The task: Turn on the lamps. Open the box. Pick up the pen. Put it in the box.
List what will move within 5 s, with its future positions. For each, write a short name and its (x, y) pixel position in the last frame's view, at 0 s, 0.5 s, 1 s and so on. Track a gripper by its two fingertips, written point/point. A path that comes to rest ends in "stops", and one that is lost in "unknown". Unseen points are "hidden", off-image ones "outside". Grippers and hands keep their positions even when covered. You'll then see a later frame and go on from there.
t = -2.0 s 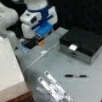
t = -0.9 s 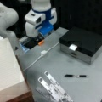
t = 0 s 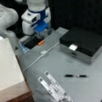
gripper: (34, 36)/(42, 30) (29, 37)/(38, 31) (27, 39)/(36, 33) (29, 40)/(37, 34) (33, 41)/(37, 38) (36, 41)/(36, 41) (38, 45)/(38, 45) (40, 48)/(40, 48) (41, 50)/(41, 50) (42, 51)/(42, 51) (42, 52)/(42, 52)

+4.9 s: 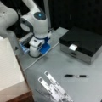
gripper: (42, 52)/(42, 52) (42, 53)/(42, 53) (42, 54)/(42, 54) (42, 54)/(42, 54) (41, 53)/(41, 53) (39, 48)/(39, 48) (40, 45)/(40, 45) (42, 44)/(46, 41) (41, 44)/(50, 38) (47, 45)/(57, 38) (53, 45)/(63, 36)

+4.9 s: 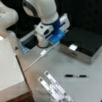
gripper: (52, 45)/(62, 37) (56, 47)/(64, 37) (60, 52)/(68, 41) (68, 57)/(75, 45) (70, 57)/(76, 46) (72, 55)/(78, 44) (72, 54)/(78, 43) (72, 52)/(78, 41) (72, 51)/(77, 40) (73, 50)/(77, 41) (74, 47)/(75, 44)

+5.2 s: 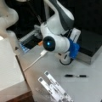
black hinged box lid: (83, 38) (84, 37) (84, 35) (85, 33) (86, 29) (87, 27) (88, 24) (89, 23) (90, 21) (90, 21) (91, 20)
gripper: (74, 46)/(75, 45) (75, 44)/(76, 42) (76, 41)/(76, 40) (77, 37)/(78, 35) (79, 32)/(80, 30) (83, 25)/(83, 23) (85, 21)/(86, 19) (87, 17)/(88, 15) (89, 15)/(89, 13) (90, 14)/(92, 9) (89, 17)/(93, 4)

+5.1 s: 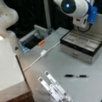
black hinged box lid: (91, 20) (91, 20) (92, 19) (92, 19) (93, 19) stops
gripper: (89, 17)/(93, 4) (90, 16)/(94, 2) (90, 15)/(94, 2) (90, 14)/(94, 1) (90, 14)/(95, 1) (88, 12)/outside (82, 12)/outside (76, 18)/(82, 5) (70, 28)/(77, 16) (65, 38)/(72, 28) (64, 44)/(70, 35)

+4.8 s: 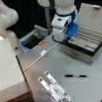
gripper: (64, 41)/(71, 32) (63, 48)/(70, 39) (66, 54)/(69, 44) (69, 60)/(66, 50) (72, 66)/(66, 55) (74, 71)/(68, 61) (76, 75)/(69, 65) (77, 78)/(70, 68) (78, 81)/(72, 70) (79, 82)/(72, 72) (79, 83)/(73, 72)

